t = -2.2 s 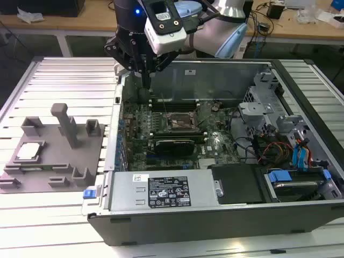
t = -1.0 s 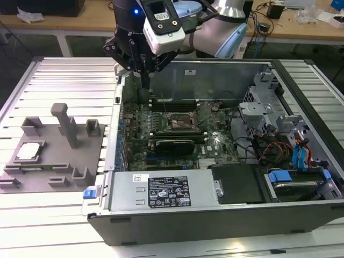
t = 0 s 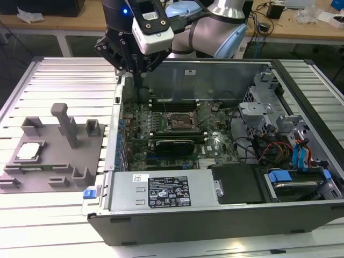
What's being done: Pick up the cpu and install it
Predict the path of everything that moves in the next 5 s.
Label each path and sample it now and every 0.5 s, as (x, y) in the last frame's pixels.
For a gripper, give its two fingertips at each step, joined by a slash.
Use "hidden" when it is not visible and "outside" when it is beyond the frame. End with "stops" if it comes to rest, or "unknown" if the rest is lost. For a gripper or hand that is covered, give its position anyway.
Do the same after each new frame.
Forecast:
gripper: (140, 87)/(140, 87) (136, 87)/(136, 87) (129, 87)/(129, 87) (124, 87)/(123, 87) (119, 87)/(119, 87) (111, 87)/(111, 87) (103, 88)/(103, 88) (96, 88)/(95, 88) (90, 88)/(90, 88) (83, 88)/(82, 88) (75, 88)/(75, 88)

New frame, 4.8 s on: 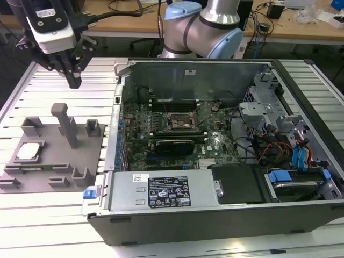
gripper: (78, 88)/(78, 88) (70, 88)/(69, 88) (62, 88)/(62, 88) (55, 88)/(55, 88) (48, 88)/(48, 88) (40, 88)/(40, 88) (33, 88)/(33, 88) (28, 90)/(28, 90) (26, 93)/(26, 93) (26, 95)/(26, 95) (25, 97)/(25, 97)

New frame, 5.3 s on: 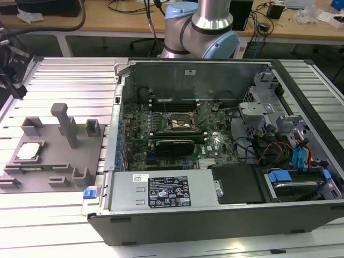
gripper: (25, 98)/(24, 98) (24, 100)/(24, 100) (24, 102)/(23, 102) (22, 105)/(22, 105) (20, 108)/(20, 108) (19, 111)/(19, 111) (17, 114)/(16, 114) (15, 117)/(15, 117) stops

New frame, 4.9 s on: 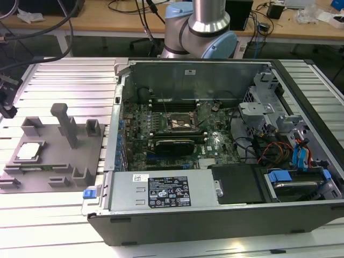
gripper: (15, 118)/(15, 118) (15, 118)/(15, 118) (16, 119)/(16, 119) (17, 121)/(16, 121) (17, 122)/(17, 122) (18, 123)/(18, 123) (19, 125)/(19, 125) (20, 126)/(20, 126) (20, 126)/(20, 126) (21, 128)/(21, 128) (22, 131)/(22, 131)

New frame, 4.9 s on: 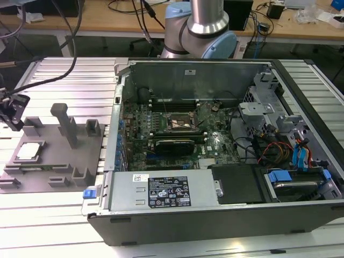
gripper: (22, 130)/(22, 130) (22, 133)/(22, 133) (22, 136)/(22, 136) (23, 140)/(23, 140) (26, 144)/(25, 144) (27, 147)/(27, 147) (29, 149)/(28, 149) (29, 150)/(29, 150) (29, 150)/(29, 150) (32, 150)/(27, 150) (37, 150)/(21, 150)

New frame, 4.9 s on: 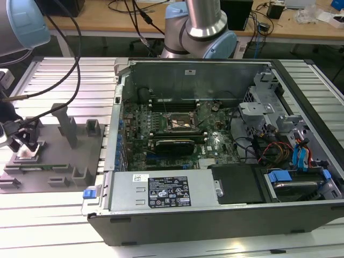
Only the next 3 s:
gripper: (36, 150)/(22, 150) (40, 149)/(17, 150) (41, 151)/(19, 151) stops

